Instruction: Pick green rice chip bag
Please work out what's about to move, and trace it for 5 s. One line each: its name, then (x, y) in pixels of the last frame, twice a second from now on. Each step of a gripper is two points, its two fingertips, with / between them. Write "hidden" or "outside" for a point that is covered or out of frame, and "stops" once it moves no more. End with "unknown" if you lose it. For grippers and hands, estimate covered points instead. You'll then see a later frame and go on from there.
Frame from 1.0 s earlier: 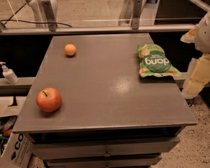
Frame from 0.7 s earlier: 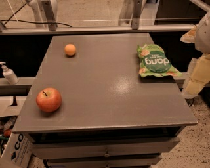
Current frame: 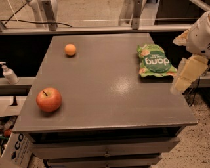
green rice chip bag: (156, 62) (156, 62) (156, 62) (156, 62) (156, 62) (156, 62) (155, 61) (154, 60) (153, 58) (150, 53) (147, 48)
robot gripper: (175, 92)/(174, 82) (166, 85)/(167, 77) (162, 80)/(162, 73) (159, 77)/(160, 71) (157, 76)/(158, 70) (154, 74)/(156, 68) (153, 71)/(155, 66) (153, 68)/(155, 64) (153, 65)/(154, 61) (150, 57)/(152, 53) (147, 48)/(149, 44)

